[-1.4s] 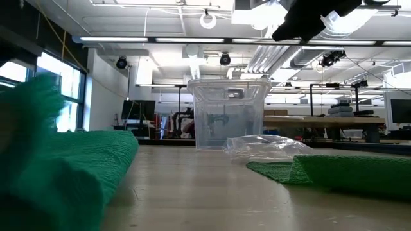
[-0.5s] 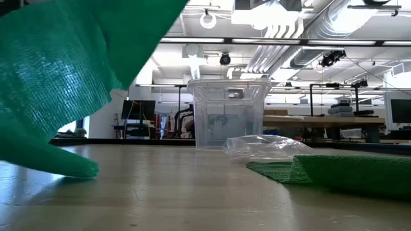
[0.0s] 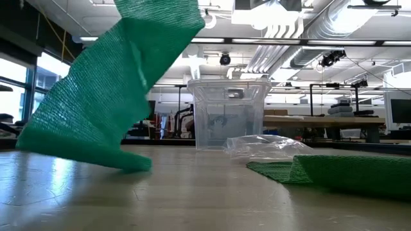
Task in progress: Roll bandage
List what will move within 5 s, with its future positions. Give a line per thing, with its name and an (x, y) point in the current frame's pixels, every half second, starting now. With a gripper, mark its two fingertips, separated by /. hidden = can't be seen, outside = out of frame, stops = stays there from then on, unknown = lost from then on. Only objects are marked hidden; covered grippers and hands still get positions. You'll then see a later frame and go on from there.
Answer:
teal green bandage: (104, 85) (104, 85) (103, 85) (103, 85) (109, 79) (116, 73) (118, 72) (109, 83) (115, 81) (123, 78) (125, 80)

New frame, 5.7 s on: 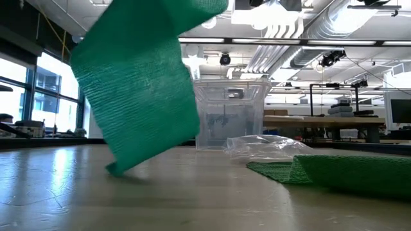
teal green bandage: (140, 78) (121, 68) (121, 62) (139, 78) (110, 125) (87, 161) stops
robot's left gripper: outside outside outside outside outside (56, 37)/(51, 29) (51, 112)/(51, 110) (76, 126)/(80, 113) (70, 112)/(73, 99) (48, 124)/(51, 118) (50, 142)/(64, 123)
robot's right gripper: outside outside outside outside outside (212, 24)/(212, 24) (186, 97)/(187, 100) (185, 110)/(185, 111) stops

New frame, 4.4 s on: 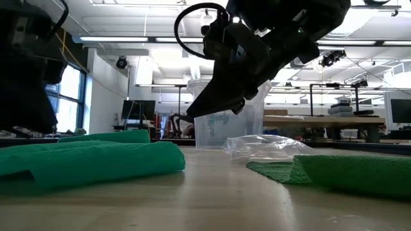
robot's left gripper: (47, 121)/(50, 115) (44, 143)/(58, 127) (72, 144)/(84, 128) (88, 140)/(91, 135) (92, 139)/(94, 135) (100, 132)/(102, 128) (107, 124)/(109, 120) (108, 115)/(110, 112) (83, 142)/(83, 142) (23, 142)/(23, 142) (72, 139)/(72, 139)
robot's right gripper: (187, 112)/(187, 112) (187, 112)/(187, 112) (187, 112)/(187, 112) (187, 112)/(187, 113) (182, 146)/(182, 146) (175, 135)/(175, 135) (166, 148)/(166, 148) (160, 151)/(160, 151) (154, 154)/(154, 154) (153, 153)/(154, 153) (152, 149)/(153, 149)

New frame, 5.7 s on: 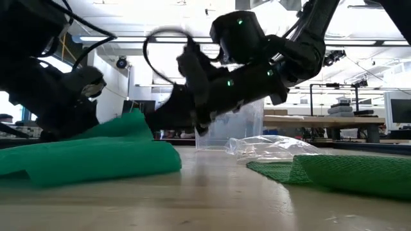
teal green bandage: (90, 155) (86, 158) (86, 159) (86, 159) (86, 159) (86, 160) (90, 155) (89, 155) (90, 153) (91, 149) (107, 140)
robot's left gripper: (111, 140)/(111, 140) (92, 140)/(92, 140) (76, 144)/(76, 144) (99, 146)/(99, 146) (41, 135)/(41, 134) (75, 150)/(75, 150) (87, 145)/(87, 145) (91, 142)/(91, 142) (87, 140)/(87, 140) (85, 135)/(85, 135) (84, 84)/(84, 84)
robot's right gripper: (137, 121)/(138, 122) (147, 143)/(148, 144) (147, 144)/(148, 144) (143, 153)/(144, 153) (145, 153)/(145, 153) (145, 152)/(145, 152) (137, 126)/(137, 126) (131, 128)/(131, 128) (132, 120)/(132, 120) (130, 109)/(130, 109) (137, 73)/(137, 73)

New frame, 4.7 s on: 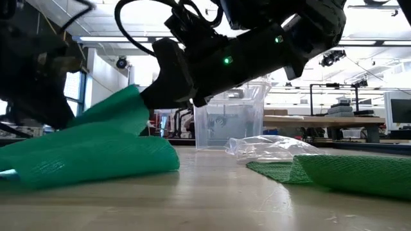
teal green bandage: (92, 146) (117, 136) (140, 138) (161, 156) (161, 156) (157, 156) (156, 156) (155, 155) (154, 155) (163, 142) (186, 96)
clear plastic wrapper: (272, 149) (272, 149) (272, 149) (272, 149) (275, 149) (279, 151) (275, 151) (271, 150) (267, 150) (264, 149) (262, 149)
robot's left gripper: (83, 117)/(83, 117) (87, 65)/(87, 65) (99, 51)/(99, 51) (102, 80)/(102, 80) (129, 126)/(129, 126) (149, 134)/(149, 134) (151, 140)/(151, 140) (159, 146)/(159, 146) (159, 145)/(159, 145) (159, 138)/(159, 138) (154, 60)/(154, 60)
robot's right gripper: (132, 104)/(132, 104) (144, 67)/(144, 67) (183, 57)/(183, 57) (190, 53)/(190, 53) (247, 119)/(247, 119) (231, 152)/(234, 148) (234, 138)/(236, 137) (220, 145)/(223, 144) (212, 147)/(216, 147) (204, 134)/(205, 134) (214, 52)/(214, 52)

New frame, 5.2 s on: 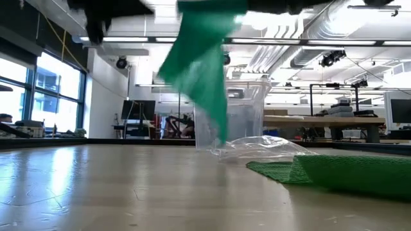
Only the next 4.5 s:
teal green bandage: (203, 58) hidden (236, 13) hidden hidden hidden hidden hidden hidden (250, 45)
robot's left gripper: outside outside (198, 33)/(209, 6) outside outside outside outside outside (164, 54)/(166, 40) (152, 86)/(152, 75)

